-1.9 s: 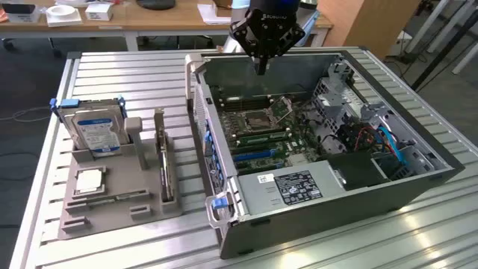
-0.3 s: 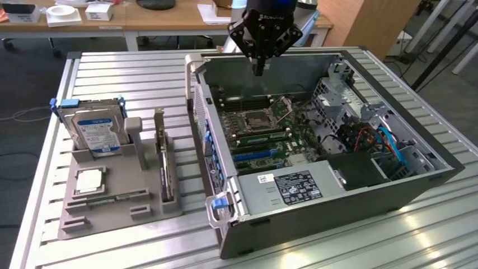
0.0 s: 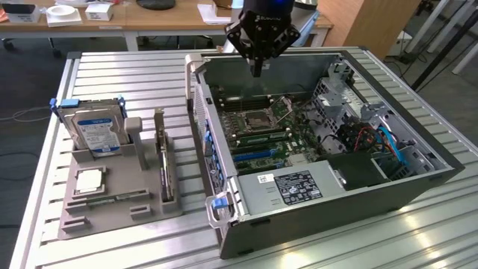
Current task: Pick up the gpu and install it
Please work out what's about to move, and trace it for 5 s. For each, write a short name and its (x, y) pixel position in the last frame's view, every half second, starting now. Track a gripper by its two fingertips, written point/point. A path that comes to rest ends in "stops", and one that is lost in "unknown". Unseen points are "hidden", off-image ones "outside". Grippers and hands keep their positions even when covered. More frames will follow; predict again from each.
gripper: (256, 73)/(256, 73) (252, 75)/(252, 75) (246, 79)/(246, 79) (236, 81)/(236, 81) (226, 84)/(226, 84) (220, 88)/(220, 88) (213, 93)/(213, 93) (205, 97)/(205, 97) (197, 102)/(197, 102) (186, 107)/(186, 107) (174, 111)/(174, 111)

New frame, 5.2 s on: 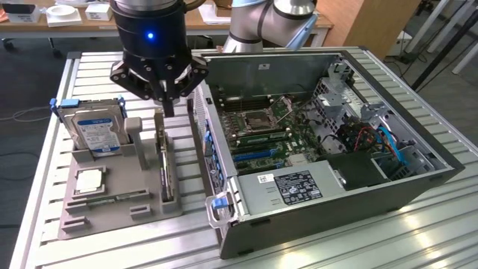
gripper: (172, 112)/(172, 112) (168, 115)/(168, 115) (165, 116)/(165, 116) (164, 116)/(164, 116) (162, 117)/(162, 118) stops

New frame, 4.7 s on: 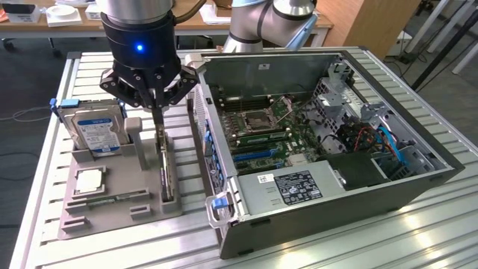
gripper: (161, 119)/(161, 119) (161, 119)/(161, 119) (165, 119)/(157, 120) (170, 118)/(151, 120) (174, 118)/(147, 120) (175, 125)/(148, 127) (174, 128)/(148, 130) (175, 132)/(149, 134) (175, 136)/(150, 139) (176, 141)/(150, 143) (176, 145)/(151, 147)

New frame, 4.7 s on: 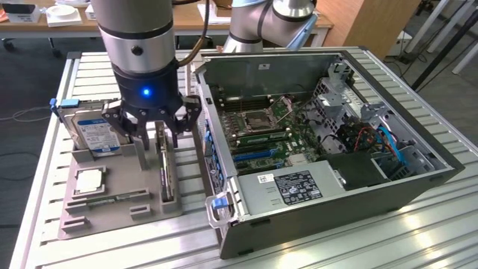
gripper: (176, 143)/(151, 145) (177, 146)/(152, 148) (177, 150)/(153, 152) (178, 153)/(154, 155) (178, 155)/(154, 157) (178, 157)/(155, 160) (179, 159)/(156, 162) (179, 162)/(156, 164) stops

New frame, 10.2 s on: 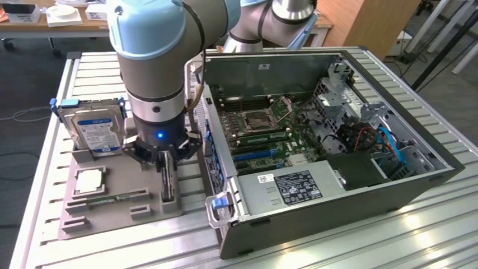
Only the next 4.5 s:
graphics card: (164, 158) (164, 158) (165, 158) (166, 157) (166, 156) (166, 154) (166, 153) (165, 150) (164, 145) (163, 138)
gripper: (177, 165)/(162, 167) (177, 166)/(162, 167) (174, 166)/(165, 167) (174, 166)/(165, 167) (174, 166)/(165, 167) (174, 164)/(165, 165) (173, 162)/(164, 163) (173, 158)/(163, 159) (172, 154)/(162, 155) (171, 148)/(161, 148)

